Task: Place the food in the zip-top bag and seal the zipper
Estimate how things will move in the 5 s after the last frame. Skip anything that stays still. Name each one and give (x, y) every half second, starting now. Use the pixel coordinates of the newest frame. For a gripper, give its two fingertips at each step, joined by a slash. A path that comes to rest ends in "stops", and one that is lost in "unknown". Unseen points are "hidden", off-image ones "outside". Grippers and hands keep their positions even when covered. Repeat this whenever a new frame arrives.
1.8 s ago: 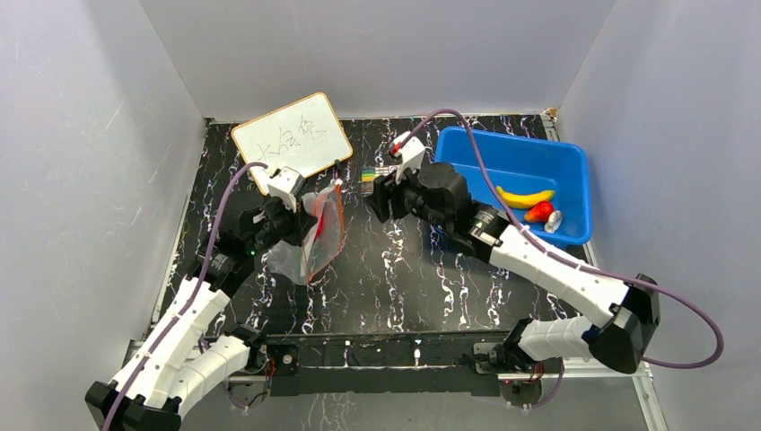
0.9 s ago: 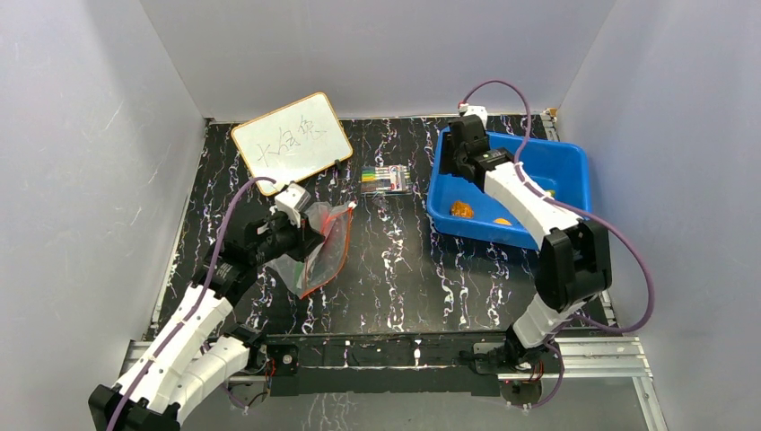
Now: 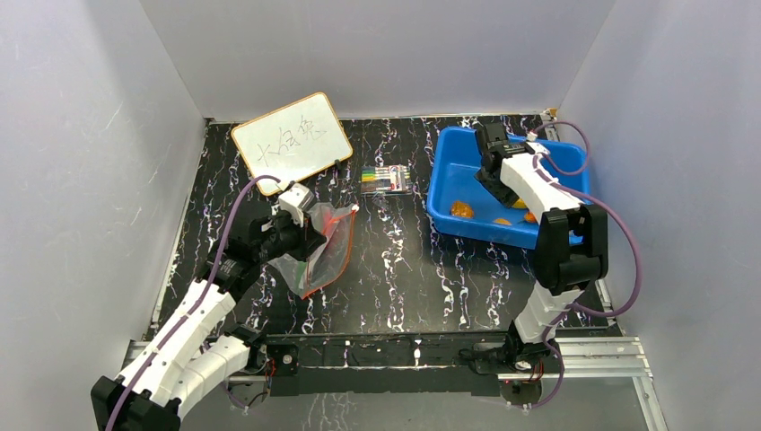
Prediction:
smooth yellow-orange fruit: (502, 223) (499, 225) (497, 226) (496, 228) (495, 228) (491, 228) (483, 228) stops
green pepper: (303, 267) (303, 267) (302, 267) (302, 266) (301, 266) (301, 265) (301, 265) (302, 262) (308, 256) (317, 248) (319, 247)
robot's right gripper: (490, 188)/(506, 203) (503, 212)/(513, 231) (495, 209)/(501, 220) (493, 174)/(507, 190) (501, 196)/(520, 217) (493, 216)/(509, 233) (488, 223)/(492, 227) (486, 195)/(486, 195) (483, 175)/(492, 178) (439, 199)/(455, 187) (441, 232)/(447, 213)

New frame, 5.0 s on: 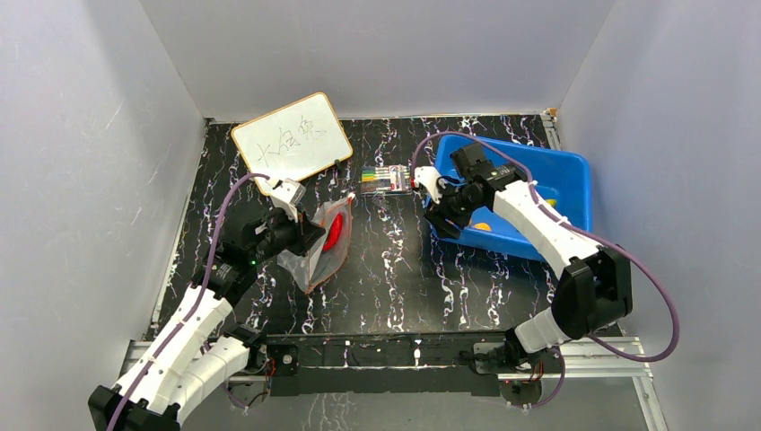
blue plastic bin: (509, 198) (508, 192) (506, 182) (507, 177) stops
smooth yellow-orange fruit: (482, 229) (477, 219) (466, 198) (461, 186) stops
lumpy orange food piece: hidden (460, 207) (454, 185) (453, 175) (457, 170) stops
robot's right gripper: (437, 235)/(443, 220) (432, 209)/(435, 206) (422, 173)/(425, 172) (424, 149)/(427, 149) (436, 143)/(440, 145) (443, 131)/(463, 132) (485, 166)/(504, 163) (490, 194)/(505, 190) (493, 194)/(509, 190) (501, 196)/(509, 194) (503, 185)/(512, 183)

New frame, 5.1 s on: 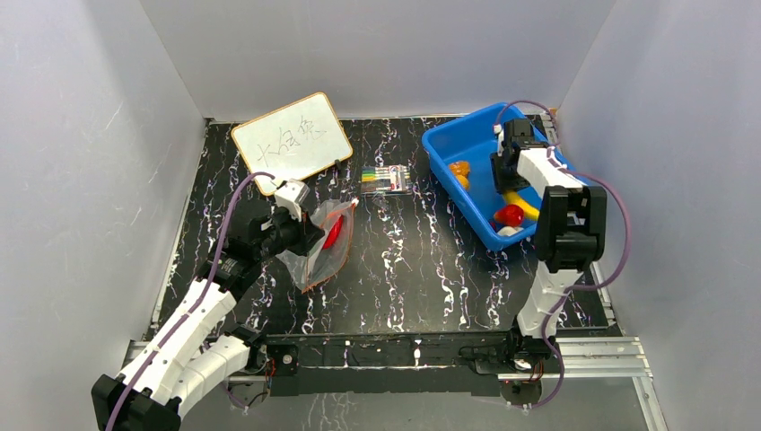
clear zip-top bag: (320, 244) (332, 241) (336, 240) (340, 237) (345, 235) (348, 237) (351, 239) (352, 238) (353, 240) (347, 239) (345, 242)
yellow banana: (522, 204) (517, 184) (457, 162) (400, 165) (378, 183) (377, 203) (376, 222) (363, 233) (364, 239) (355, 241) (353, 244)
red chili pepper: (333, 232) (346, 236) (350, 236) (353, 232) (357, 230) (360, 230) (362, 231) hidden hidden (346, 227) hidden
green pepper: (325, 242) (336, 244) (341, 243) (343, 242) (348, 241) (351, 239) (354, 237) hidden (357, 243) hidden hidden
robot's left gripper: (324, 231)/(324, 231) (331, 223)/(331, 223) (337, 219)/(337, 219) (339, 213)/(339, 213) (343, 210)/(343, 210) (345, 211)/(345, 211) (349, 209)/(349, 209) (351, 209)/(351, 209) (341, 217)/(341, 217) (332, 214)/(332, 214) (335, 233)/(335, 233)
robot's right gripper: (502, 190)/(511, 189) (500, 155)/(510, 153) (434, 160)/(442, 155) (384, 174)/(390, 168) (359, 183)/(361, 176) (361, 214)/(364, 208) (367, 229)/(373, 223) (366, 217)/(380, 211) (381, 205)/(397, 199) (441, 168)/(460, 167) (480, 177)/(499, 176)

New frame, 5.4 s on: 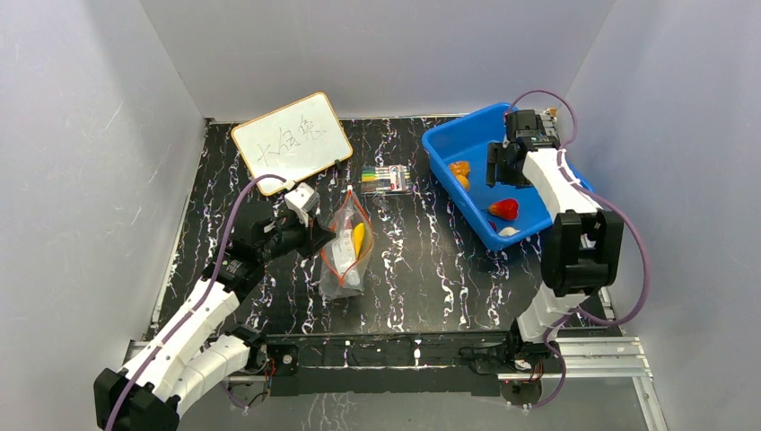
yellow banana: (357, 246) (356, 247) (356, 247) (356, 248) (356, 248) (353, 249) (349, 250) (347, 250) (347, 252) (334, 256) (347, 260)
red-orange pear-shaped fruit: (503, 210) (505, 206) (508, 202) (511, 198) (510, 188) (483, 181) (453, 176) (393, 189) (360, 212) (359, 231) (358, 248)
robot's left gripper: (335, 234)/(335, 234) (335, 234)/(335, 234) (334, 234)/(334, 234) (333, 234)/(333, 234) (332, 233)/(332, 233) (332, 234)/(332, 234) (336, 223)/(336, 223) (339, 213)/(339, 213) (337, 211)/(337, 211) (340, 214)/(340, 214) (344, 219)/(344, 219)
robot's right gripper: (493, 185)/(514, 186) (496, 197)/(524, 202) (496, 206)/(521, 210) (503, 209)/(519, 212) (505, 196)/(516, 198) (501, 186)/(512, 188) (488, 171)/(499, 172) (429, 190)/(440, 186) (372, 203)/(380, 196) (362, 233)/(366, 224) (367, 242)/(375, 224)

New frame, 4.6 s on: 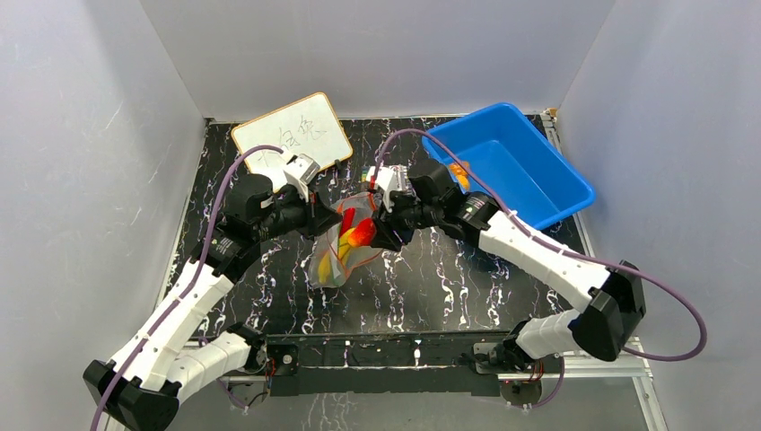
blue plastic bin: (507, 174) (507, 174) (507, 174) (507, 174) (507, 174) (508, 176) (514, 180) (520, 183) stops
yellow banana: (332, 257) (349, 260) (339, 244) (333, 236) (335, 240) stops
red-orange pear-shaped fruit: (359, 235) (357, 250) (344, 241) (337, 239) (341, 247) stops
lumpy orange food piece: (459, 168) (459, 168) hidden hidden hidden hidden hidden hidden hidden (479, 168) (479, 168)
white garlic bulb: hidden hidden hidden (508, 231) (508, 231) (502, 232) (494, 233) stops
robot's left gripper: (342, 216)/(342, 216) (344, 218)/(344, 218) (331, 202)/(331, 202) (330, 229)/(330, 229) (333, 235)/(333, 235) stops
robot's right gripper: (370, 243)/(374, 232) (363, 222)/(376, 201) (376, 201)/(397, 187) (425, 167)/(451, 157) (447, 186)/(468, 179) (454, 192)/(459, 191) (457, 184)/(463, 185) (449, 177)/(470, 183) (464, 158)/(487, 164) (474, 154)/(496, 164) (466, 171)/(486, 183)

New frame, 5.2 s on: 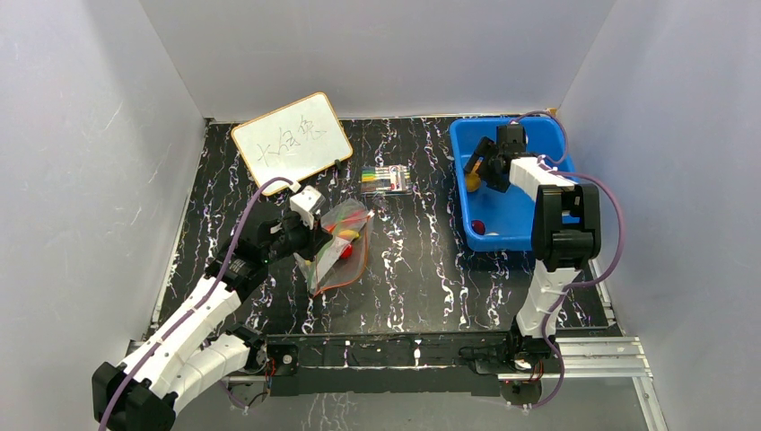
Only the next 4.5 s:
clear zip-top bag: (335, 246) (334, 246) (334, 245) (332, 243) (332, 238) (334, 234) (340, 235) (351, 240) stops
yellow banana: (335, 242) (335, 242) (335, 242) (333, 241) (332, 238) (333, 236) (340, 242) (343, 254) stops
smooth yellow-orange fruit: (472, 181) (474, 185) (482, 186) (493, 179) (466, 186) (417, 200) (369, 209) (365, 217) (365, 219) (358, 250)
green pepper: (328, 239) (328, 239) (328, 239) (327, 237) (327, 233) (329, 228) (337, 226) hidden hidden hidden
robot's left gripper: (332, 235)/(332, 235) (331, 235)/(331, 235) (329, 234)/(329, 234) (331, 232)/(331, 232) (332, 218)/(332, 218) (335, 212)/(335, 212) (338, 210)/(338, 210) (342, 207)/(342, 207) (342, 210)/(342, 210) (340, 214)/(340, 214)
robot's right gripper: (466, 171)/(485, 183) (465, 177)/(478, 185) (475, 188)/(490, 195) (492, 170)/(509, 176) (456, 178)/(475, 180) (404, 197)/(421, 195) (351, 212)/(365, 208) (354, 219)/(370, 215) (350, 221)/(371, 216) (348, 227)/(367, 219)

